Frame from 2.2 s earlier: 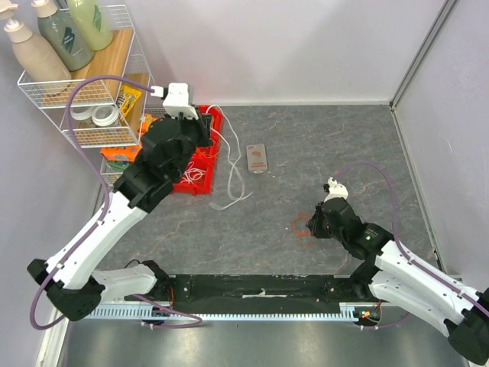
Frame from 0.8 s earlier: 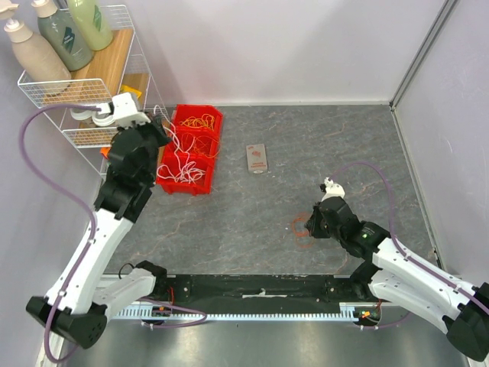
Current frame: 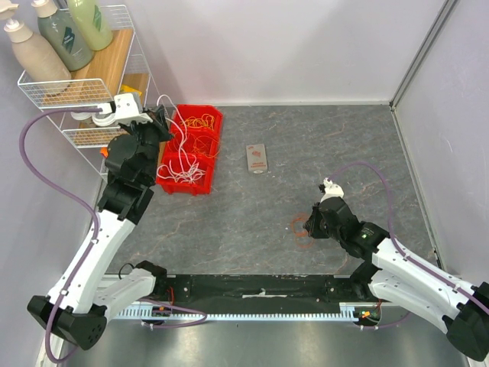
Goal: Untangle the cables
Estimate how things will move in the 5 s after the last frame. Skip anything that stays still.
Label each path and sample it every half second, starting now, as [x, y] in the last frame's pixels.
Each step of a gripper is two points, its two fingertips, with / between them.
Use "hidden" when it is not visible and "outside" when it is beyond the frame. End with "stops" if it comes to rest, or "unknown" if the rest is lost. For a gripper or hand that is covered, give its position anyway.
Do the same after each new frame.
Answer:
white cable: [180, 152] [188, 152] [190, 169] [193, 178] [192, 180] [190, 179] [189, 178] [189, 178] [189, 177] [189, 167] [188, 163]
robot's left gripper: [161, 105]/[161, 105] [162, 116]/[162, 116] [157, 136]/[157, 136] [162, 171]/[162, 171] [173, 171]/[173, 171] [177, 161]/[177, 161] [183, 160]/[183, 160] [184, 162]/[184, 162] [181, 165]/[181, 165] [186, 170]/[186, 170] [190, 170]/[190, 170]
robot's right gripper: [305, 225]/[305, 225] [305, 225]/[305, 225] [304, 225]/[304, 225] [304, 228]/[304, 228] [304, 228]/[304, 228] [286, 211]/[310, 206] [213, 189]/[226, 182] [194, 181]/[197, 179] [182, 161]/[182, 161] [188, 151]/[188, 151] [192, 147]/[192, 147]

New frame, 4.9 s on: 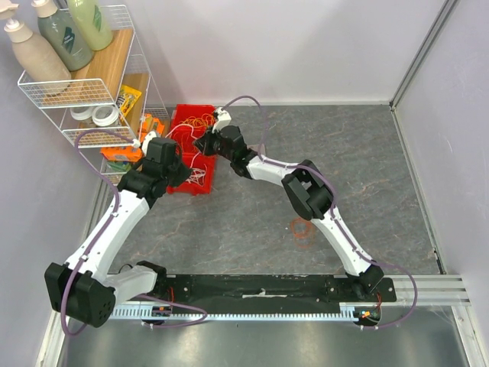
white cable: [189, 161] [183, 176] [183, 178] [183, 178] [184, 177] [184, 177] [180, 176] stops
thin orange cable: [303, 230] [303, 230] [303, 230] [303, 230] [303, 230] [303, 230] [303, 230] [302, 230] [285, 226] [243, 226] [247, 230]
robot's left gripper: [190, 171]/[190, 171] [179, 172]/[191, 163] [170, 177]/[179, 167] [173, 181]/[176, 177] [171, 182]/[179, 174] [178, 173]/[192, 160] [235, 194]/[249, 193] [257, 214]/[270, 217] [253, 208]/[266, 212] [240, 194]/[253, 202] [226, 194]/[241, 199]
robot's right gripper: [194, 143]/[194, 143] [188, 174]/[188, 174] [196, 175]/[196, 175] [195, 178]/[205, 172] [208, 184]/[223, 176] [234, 195]/[251, 186] [296, 199]/[320, 202] [304, 226]/[318, 228] [283, 215]/[283, 215] [259, 209]/[259, 209] [254, 217]/[254, 217]

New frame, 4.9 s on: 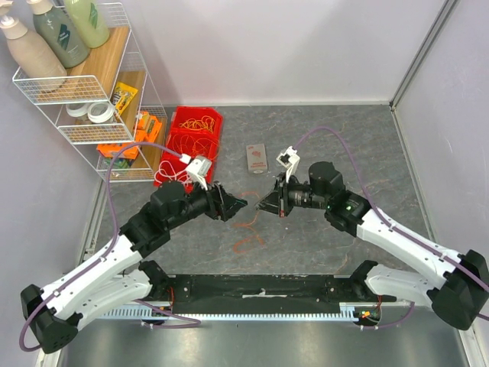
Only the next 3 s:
thin orange cable: [248, 226] [243, 240] [242, 246] [242, 241] [234, 189] [210, 146] [195, 143]
robot's left gripper: [233, 195]/[246, 201] [226, 207]/[245, 210] [232, 231]/[252, 236] [243, 240]/[245, 241] [237, 181]/[237, 181] [201, 124]/[201, 124] [189, 136]/[198, 132]
robot's right gripper: [255, 207]/[255, 207] [256, 235]/[270, 229] [271, 221]/[290, 214] [271, 222]/[289, 215] stops

